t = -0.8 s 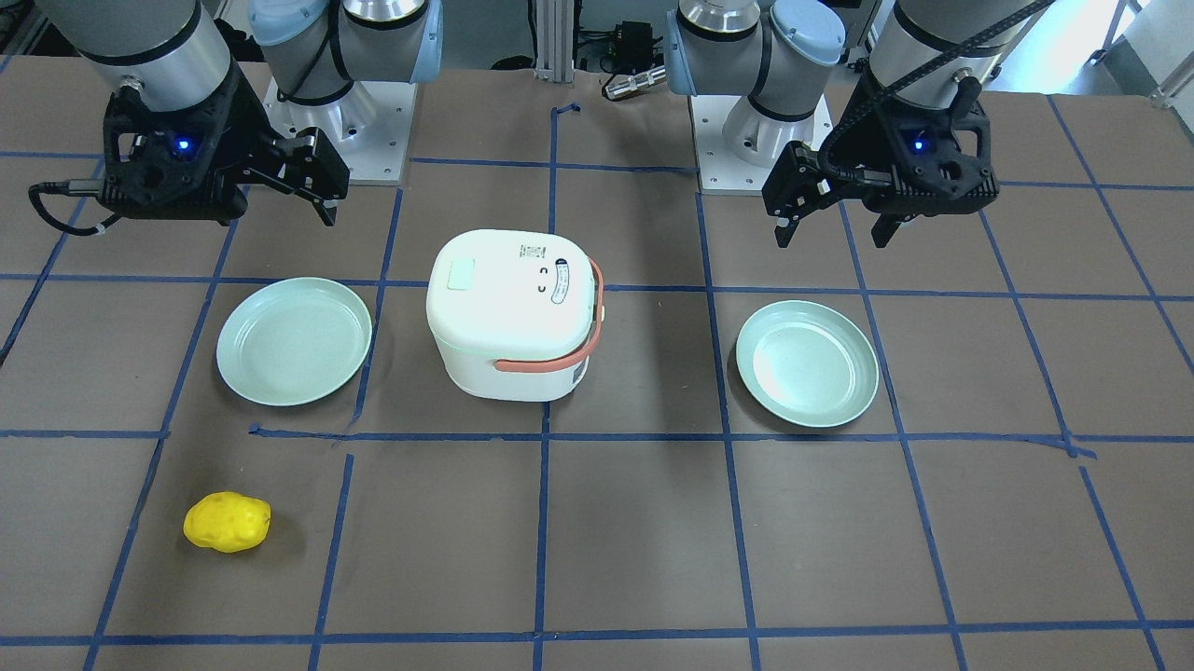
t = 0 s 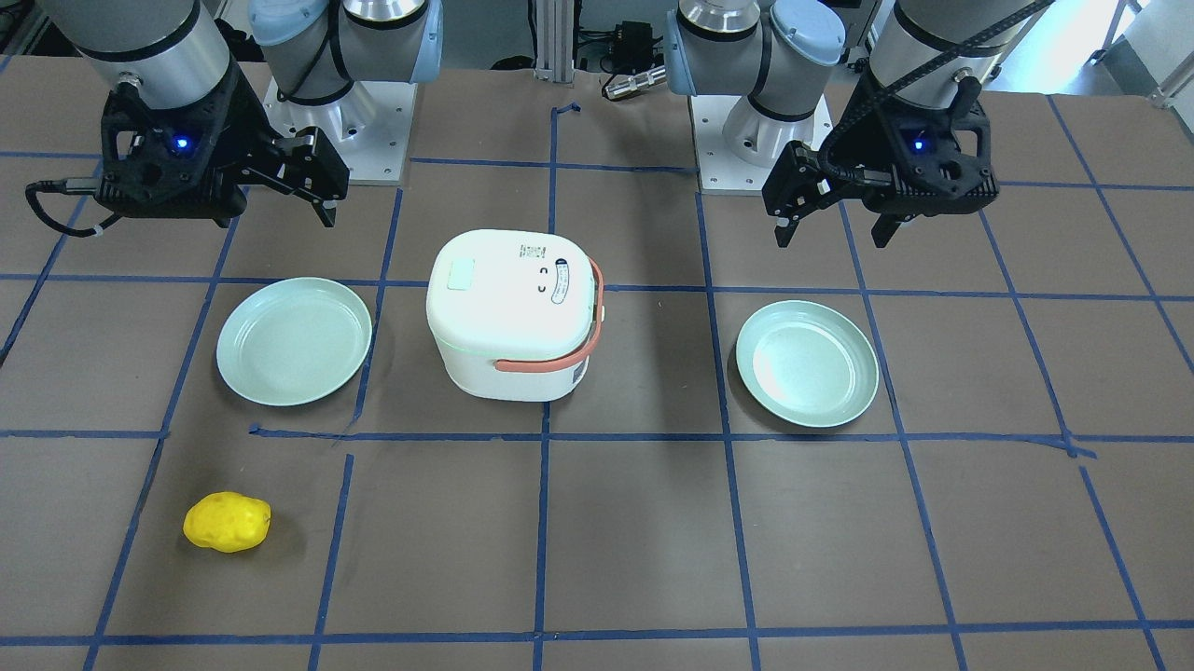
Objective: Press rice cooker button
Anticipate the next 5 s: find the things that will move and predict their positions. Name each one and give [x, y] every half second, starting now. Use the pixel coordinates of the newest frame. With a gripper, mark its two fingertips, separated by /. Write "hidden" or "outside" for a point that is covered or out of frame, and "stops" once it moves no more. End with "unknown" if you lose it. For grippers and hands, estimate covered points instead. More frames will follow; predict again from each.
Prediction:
robot's right gripper: [326, 220]/[231, 219] [327, 233]/[231, 234] [322, 236]/[225, 234] [328, 238]/[232, 236] [340, 248]/[275, 242] [368, 242]/[367, 242] [410, 241]/[410, 241] [445, 252]/[445, 252] [457, 260]/[457, 260] stops

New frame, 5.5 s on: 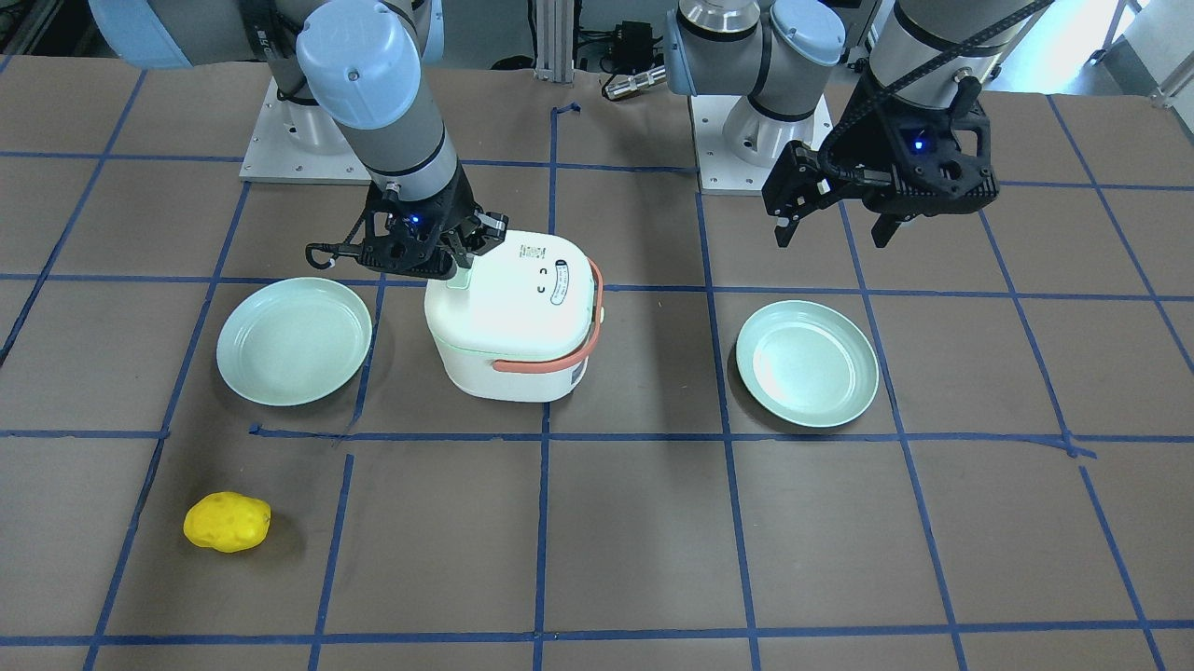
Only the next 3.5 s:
robot's right gripper: [464, 262]/[464, 262] [473, 271]/[426, 262] [430, 275]/[346, 253] [377, 269]/[288, 252] [314, 255]/[220, 241] [300, 246]/[206, 231] stops

